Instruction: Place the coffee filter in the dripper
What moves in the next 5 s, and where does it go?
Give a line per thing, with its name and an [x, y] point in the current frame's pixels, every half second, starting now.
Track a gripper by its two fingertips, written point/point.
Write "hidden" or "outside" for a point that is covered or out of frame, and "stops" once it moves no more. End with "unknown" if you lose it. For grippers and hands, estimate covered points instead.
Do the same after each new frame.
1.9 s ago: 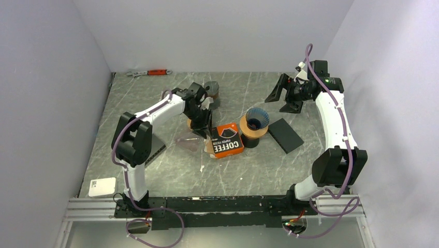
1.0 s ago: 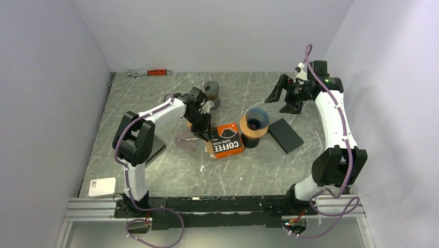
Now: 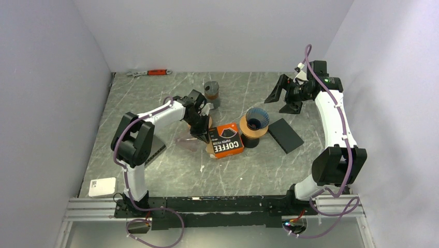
brown paper coffee filter: [213, 143] [212, 143] [211, 143] [211, 143] [211, 143] [209, 143] [205, 143] [202, 143] stops
robot's left gripper: [209, 142]/[209, 142] [205, 142]/[205, 142] [203, 142]/[209, 142] [204, 142]/[210, 142] [209, 140]/[209, 140] [205, 141]/[205, 141] [197, 140]/[197, 140] [192, 130]/[192, 130] [198, 112]/[199, 112] [196, 128]/[205, 130] [192, 134]/[201, 137]

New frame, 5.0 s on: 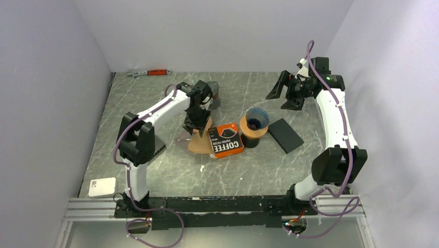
brown paper coffee filter: [201, 143] [201, 143] [199, 140] [200, 110] [223, 106] [234, 102] [237, 103] [245, 102] [252, 105] [260, 113] [258, 113]
robot's left gripper: [192, 134]/[202, 136] [197, 140]/[199, 140] [196, 136]/[196, 136] [199, 111]/[199, 111] [216, 106]/[216, 106] [229, 99]/[229, 99] [231, 102]/[231, 102] [234, 100]/[234, 100] [249, 103]/[249, 103] [255, 113]/[255, 113] [253, 112]/[253, 112]
robot's right gripper: [267, 98]/[281, 107] [267, 98]/[281, 107] [267, 98]/[281, 107] [269, 93]/[283, 102] [270, 75]/[285, 83] [239, 81]/[253, 82] [231, 92]/[248, 89] [240, 95]/[255, 92] [251, 98]/[261, 99] [258, 104]/[269, 106] [257, 106]/[268, 108]

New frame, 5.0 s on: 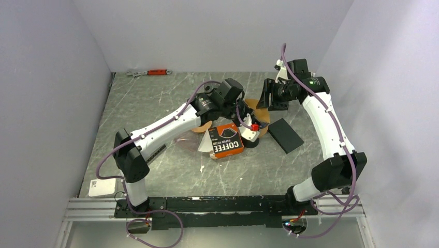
robot's left gripper: [253, 112]/[253, 112] [252, 117]/[252, 117] [250, 120]/[250, 120] [255, 114]/[248, 123] [255, 105]/[249, 126] [244, 95]/[253, 116] [228, 93]/[242, 89] [236, 108]/[250, 106] [241, 115]/[253, 114] stops
robot's right gripper: [257, 107]/[268, 109] [259, 111]/[271, 113] [259, 117]/[272, 119] [258, 120]/[270, 122] [256, 120]/[268, 122] [256, 118]/[268, 120] [257, 115]/[270, 117] [260, 111]/[273, 114] [266, 110]/[276, 116] [265, 116]/[274, 122] [265, 121]/[272, 125]

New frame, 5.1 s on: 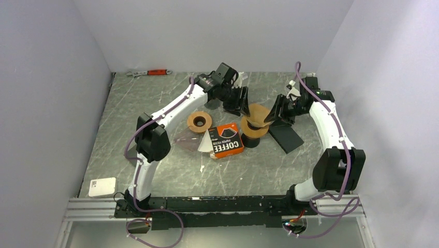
robot's left gripper: [241, 115]/[249, 115] [241, 116]/[249, 116] [238, 114]/[248, 115] [239, 112]/[249, 113] [240, 113]/[249, 113] [240, 114]/[248, 115] [241, 116]/[249, 117] [240, 114]/[250, 115] [238, 107]/[250, 109] [239, 108]/[246, 109] [238, 113]/[245, 114]
robot's right gripper: [265, 121]/[271, 125] [263, 121]/[269, 125] [263, 118]/[272, 124] [256, 116]/[269, 122] [258, 117]/[268, 122] [260, 119]/[267, 122] [259, 119]/[267, 122] [259, 109]/[272, 114] [263, 109]/[273, 113] [267, 114]/[270, 116] [266, 118]/[269, 120]

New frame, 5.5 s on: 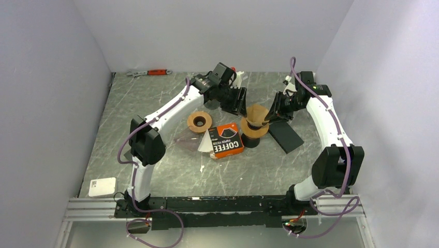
robot's left gripper: [238, 114]/[246, 116] [238, 112]/[248, 114] [238, 99]/[251, 103] [243, 95]/[254, 98] [242, 112]/[254, 115] [240, 116]/[250, 119] stops
robot's right gripper: [265, 119]/[269, 121] [265, 113]/[272, 116] [265, 104]/[277, 109] [264, 104]/[277, 110] [256, 116]/[271, 121] [257, 122]/[268, 125] [257, 121]/[268, 123] [258, 121]/[272, 124] [258, 123]/[271, 127] [258, 125]/[268, 128] [258, 121]/[270, 124]

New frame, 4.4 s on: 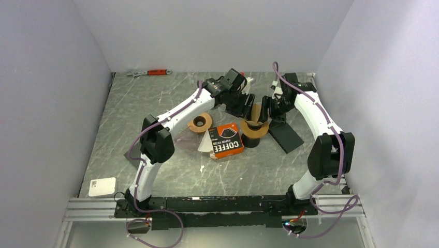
small glass carafe with brown band: [211, 95] [211, 95] [211, 95] [211, 95] [211, 95] [212, 96] [216, 98] [220, 102] [219, 112] [219, 115] [223, 112]
robot's left gripper: [240, 117]/[250, 120] [239, 116]/[251, 120] [239, 107]/[253, 112] [229, 97]/[243, 101] [200, 90]/[216, 87] [201, 96]/[212, 89] [205, 97]/[210, 94] [211, 104]/[212, 103] [208, 111]/[209, 111] [204, 113]/[210, 112] [208, 98]/[217, 95]
robot's right gripper: [258, 125]/[269, 128] [258, 124]/[270, 127] [260, 114]/[273, 117] [265, 107]/[278, 112] [262, 94]/[277, 100] [261, 89]/[277, 95] stops

